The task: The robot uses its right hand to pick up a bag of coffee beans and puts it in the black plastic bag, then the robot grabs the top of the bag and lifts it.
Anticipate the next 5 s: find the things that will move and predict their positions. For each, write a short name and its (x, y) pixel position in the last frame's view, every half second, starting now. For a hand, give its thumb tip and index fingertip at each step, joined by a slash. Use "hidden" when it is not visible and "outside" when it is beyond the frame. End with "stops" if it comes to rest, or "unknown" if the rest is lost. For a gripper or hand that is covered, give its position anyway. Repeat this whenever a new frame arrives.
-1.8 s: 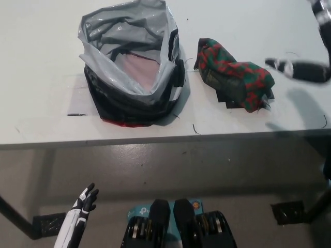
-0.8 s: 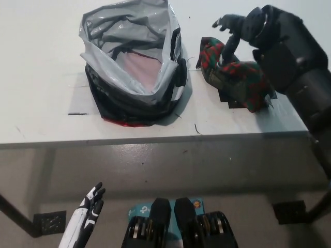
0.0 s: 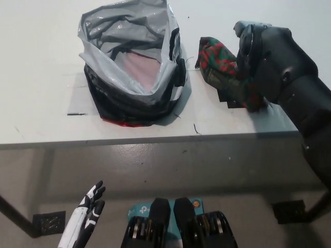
red and green coffee bean bag: (235, 75) (235, 75) (235, 75) (232, 73) (230, 70) (234, 66) (239, 58) (224, 35) (220, 20) (201, 13) (177, 8)
left robot hand: (103, 201)/(102, 181) (105, 200)/(103, 179) (107, 199)/(104, 178) (113, 200)/(105, 176) (119, 200)/(106, 173) (121, 200)/(107, 172) (122, 199)/(109, 171) (122, 199)/(109, 171) (123, 200)/(110, 172) stops
right robot hand: (236, 76)/(235, 34) (236, 79)/(233, 38) (242, 92)/(238, 56) (239, 98)/(239, 63) (229, 93)/(237, 63) (225, 73)/(245, 62) (235, 57)/(248, 56) (223, 36)/(239, 36) (219, 19)/(236, 19) (200, 10)/(217, 9) (176, 5)/(195, 2)

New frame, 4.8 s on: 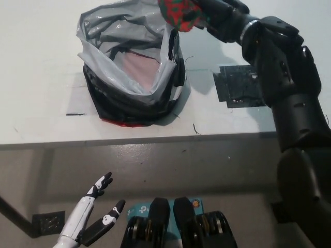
red and green coffee bean bag: (185, 4) (165, 14) (143, 30) (135, 31) (133, 30) (132, 34) (122, 53) (116, 63) stops
black plastic bag with grey lining: (132, 64) (132, 64) (132, 64) (132, 64) (132, 64) (132, 64) (128, 63) stops
left robot hand: (124, 200)/(111, 173) (124, 201)/(110, 173) (125, 202)/(112, 174) (126, 202)/(114, 175) (127, 199)/(115, 173) (129, 198)/(117, 171) (130, 198)/(119, 171) stops
right robot hand: (184, 0)/(202, 0) (165, 12)/(184, 4) (140, 33)/(161, 20) (132, 35)/(155, 17) (130, 37)/(151, 13) (130, 44)/(148, 14) (134, 45)/(139, 12) (140, 48)/(137, 11) (141, 60)/(143, 8) (129, 40)/(144, 0) (134, 17)/(158, 0)

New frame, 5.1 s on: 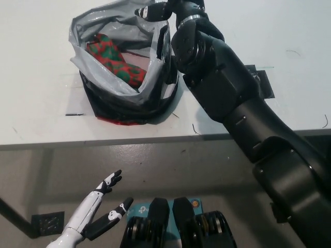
right robot hand: (134, 12)/(160, 0) (137, 33)/(161, 0) (145, 58)/(165, 12) (147, 68)/(167, 24) (151, 51)/(157, 37) (155, 48)/(151, 40) (150, 44)/(146, 39) (135, 44)/(142, 29) (124, 51)/(143, 10) (125, 35)/(139, 0) (145, 38)/(156, 2)

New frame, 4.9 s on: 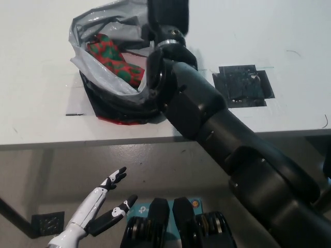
left robot hand: (137, 195)/(126, 167) (137, 196)/(126, 167) (138, 196)/(127, 167) (139, 197)/(128, 167) (139, 197)/(128, 167) (139, 197)/(128, 168) (139, 198)/(129, 168) (139, 198)/(129, 168) (141, 198)/(130, 168) (142, 197)/(131, 167) (143, 196)/(132, 166)
right robot hand: (141, 32)/(151, 0) (159, 61)/(176, 10) (153, 71)/(170, 26) (142, 20)/(168, 4) (145, 17)/(173, 0) (148, 50)/(172, 7) (144, 58)/(168, 10) (142, 59)/(165, 12) (142, 66)/(167, 24) (145, 70)/(169, 40) (149, 73)/(165, 53)

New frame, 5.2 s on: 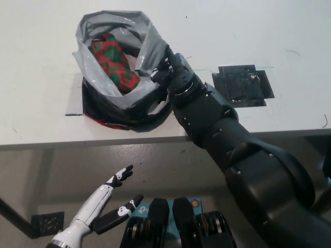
black plastic bag with grey lining: (123, 70) (122, 69) (120, 66) (121, 61) (131, 58) (136, 41) (146, 33) (146, 42) (145, 59) (154, 72) (159, 73)
left robot hand: (143, 195)/(132, 165) (143, 195)/(133, 165) (143, 194)/(133, 165) (143, 194)/(133, 165) (143, 194)/(133, 165) (144, 195)/(133, 166) (144, 196)/(134, 166) (145, 196)/(135, 166) (147, 196)/(137, 166) (149, 202)/(140, 172) (150, 205)/(141, 175)
right robot hand: (152, 75)/(161, 58) (146, 69)/(151, 56) (136, 49)/(138, 41) (130, 10)/(126, 3) (120, 0)/(122, 0) outside outside outside (146, 0)/(148, 0) (180, 41)/(177, 31) (194, 61)/(187, 39)

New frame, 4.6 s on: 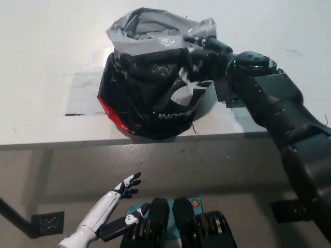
black plastic bag with grey lining: (156, 74) (160, 72) (161, 71) (161, 70) (161, 70) stops
left robot hand: (149, 204)/(140, 173) (150, 205)/(141, 175) (151, 204)/(142, 173) (151, 200)/(142, 169) (150, 198)/(141, 167) (149, 200)/(141, 169) (145, 197)/(138, 169) (130, 173)/(129, 151) (117, 155)/(121, 139) (111, 161)/(116, 147) (106, 170)/(112, 155)
right robot hand: (188, 51)/(184, 38) (196, 64)/(187, 40) (202, 62)/(190, 27) (212, 53)/(198, 13) (223, 51)/(205, 9) (254, 20)/(244, 2) (315, 26)/(315, 0) (298, 144)/(301, 80) (265, 222)/(274, 142) (244, 212)/(262, 150) (237, 216)/(257, 159)

